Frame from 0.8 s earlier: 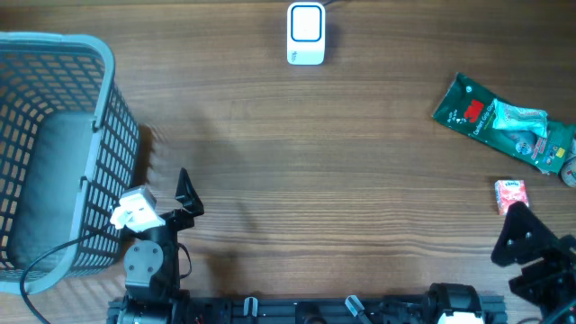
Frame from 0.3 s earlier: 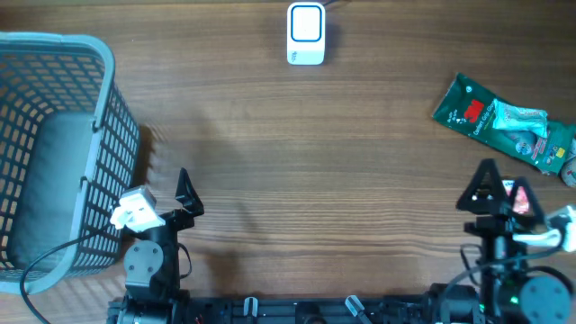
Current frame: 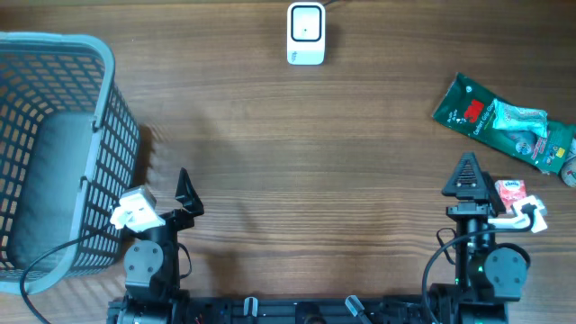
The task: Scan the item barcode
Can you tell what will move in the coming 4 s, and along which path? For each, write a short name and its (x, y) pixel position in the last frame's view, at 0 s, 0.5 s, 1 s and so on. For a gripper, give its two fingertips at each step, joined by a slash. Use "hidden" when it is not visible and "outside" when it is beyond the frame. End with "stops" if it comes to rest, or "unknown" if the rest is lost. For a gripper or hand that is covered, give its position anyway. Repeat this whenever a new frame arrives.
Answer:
robot's left gripper: (137, 183)/(182, 170) (137, 183)/(182, 170) (137, 183)/(182, 170) (137, 183)/(182, 170) (132, 177)/(180, 166) (151, 170)/(201, 171) (152, 169)/(202, 171) (147, 170)/(197, 170) (147, 170)/(197, 170)
robot's right gripper: (468, 153)/(483, 170) (448, 157)/(484, 172) (431, 161)/(480, 166) stops

